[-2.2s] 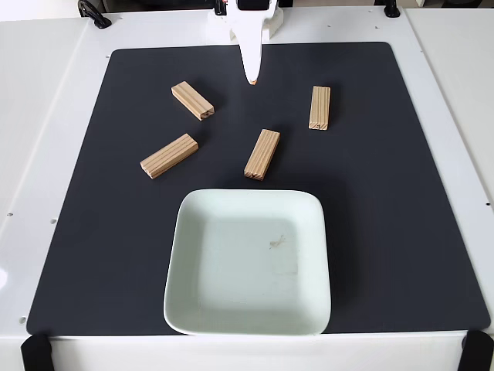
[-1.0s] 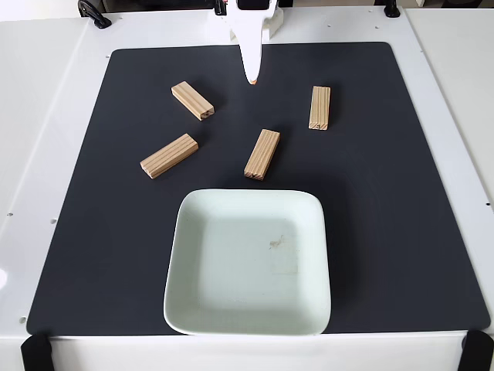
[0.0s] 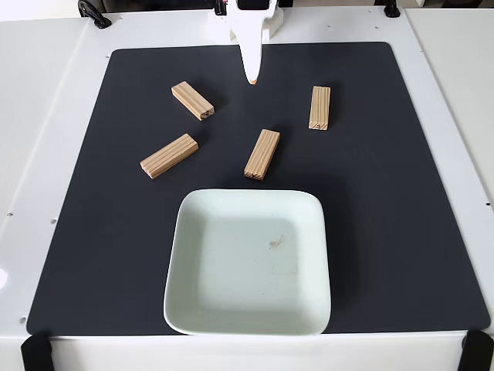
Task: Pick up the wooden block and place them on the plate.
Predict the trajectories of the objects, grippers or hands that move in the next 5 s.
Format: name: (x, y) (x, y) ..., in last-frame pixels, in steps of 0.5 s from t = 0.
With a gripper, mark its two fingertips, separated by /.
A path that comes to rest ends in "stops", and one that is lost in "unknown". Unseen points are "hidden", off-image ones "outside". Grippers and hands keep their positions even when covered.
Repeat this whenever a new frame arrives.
wooden block: (169, 155) (169, 155) (169, 155) (169, 155) (169, 155) (169, 155) (169, 155) (169, 155) (169, 156) (184, 130) (220, 108)
gripper: (253, 87)/(253, 86) (250, 84)/(250, 83) (214, 20)/(214, 20) (159, 62)/(159, 62) (139, 110)/(151, 123) (145, 143)/(165, 167) (167, 155)/(184, 173) (171, 157)/(187, 175) (172, 157)/(179, 165) (164, 146)/(168, 152) (235, 95)/(241, 96)

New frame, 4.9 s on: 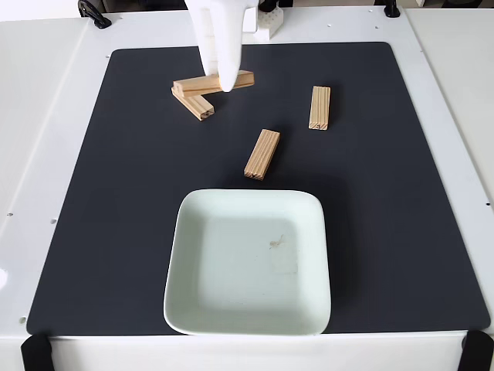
wooden block: (214, 83) (236, 176) (234, 247) (234, 278) (234, 284) stops
gripper: (215, 92)/(220, 94) (240, 178)/(242, 179) (245, 267)/(245, 271) (233, 263)/(232, 272) (230, 215)/(228, 230) (233, 117)/(233, 117) (222, 68)/(222, 68) (217, 40)/(217, 40) (201, 66)/(183, 75) (206, 81)/(182, 98) (216, 86)/(194, 104)

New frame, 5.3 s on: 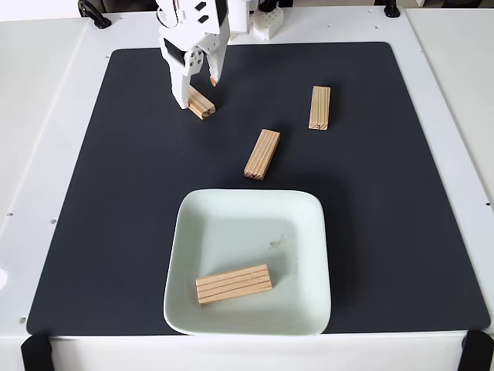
wooden block: (194, 100) (194, 100) (194, 100) (196, 99) (199, 91) (231, 128) (249, 221) (255, 250) stops
gripper: (215, 84)/(193, 103) (209, 83)/(185, 100) (206, 90)/(183, 108) (203, 96)/(195, 101) (200, 96)/(192, 101) (228, 108)/(224, 109) (256, 228)/(254, 233) (255, 210)/(249, 233) (259, 114)/(260, 118) (274, 83)/(274, 83) (268, 100)/(268, 100)

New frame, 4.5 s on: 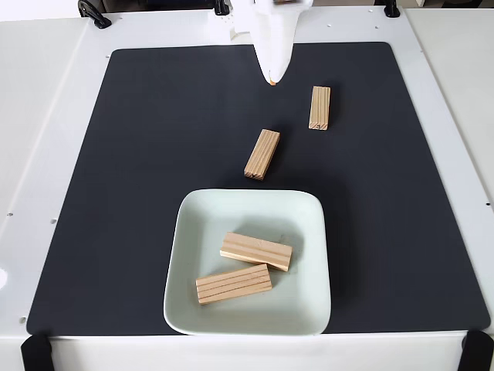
wooden block: (320, 107) (320, 107) (320, 107) (320, 107) (320, 107) (320, 107) (320, 108) (320, 108) (317, 107) (340, 83) (338, 103)
gripper: (274, 83)/(274, 83) (268, 100)/(268, 100) (305, 97)/(305, 97) (309, 70)/(309, 70) (309, 80)/(347, 78) (311, 105)/(350, 106) (312, 112)/(351, 114) (306, 116)/(341, 119) (305, 115)/(316, 117) (333, 91)/(345, 91) (351, 49)/(363, 40)

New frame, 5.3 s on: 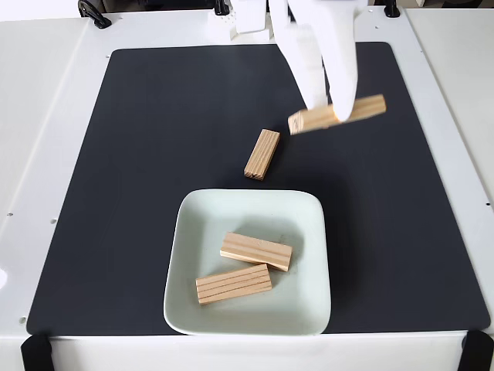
wooden block: (337, 114) (267, 228) (246, 275) (250, 301) stops
wooden block: (262, 155) hidden (262, 155) (262, 155) (262, 155) (262, 155) (262, 155) (262, 155) (260, 154) (258, 151) (263, 139)
gripper: (325, 125)/(333, 121) (268, 229)/(271, 234) (244, 235)/(244, 249) (241, 208)/(237, 239) (252, 119)/(257, 124) (249, 99)/(249, 100) (243, 135)/(245, 136) (245, 153)/(282, 160) (245, 164)/(277, 171) (247, 164)/(258, 166) (258, 140)/(268, 143)

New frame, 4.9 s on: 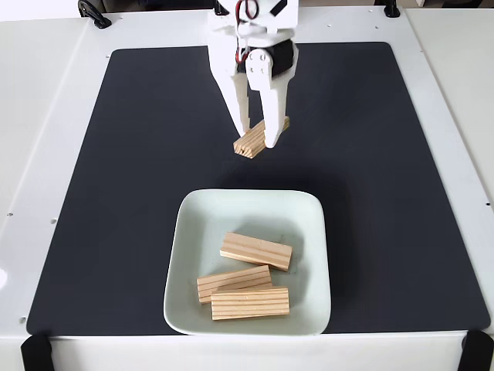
wooden block: (262, 136) (274, 157) (252, 219) (248, 260) (240, 260) (235, 260) stops
gripper: (249, 145)/(260, 149) (258, 168)/(264, 168) (242, 224)/(242, 227) (233, 230)/(232, 238) (237, 176)/(235, 177) (255, 83)/(258, 66) (260, 54)/(260, 53) (258, 78)/(258, 78) (256, 87)/(256, 87) stops

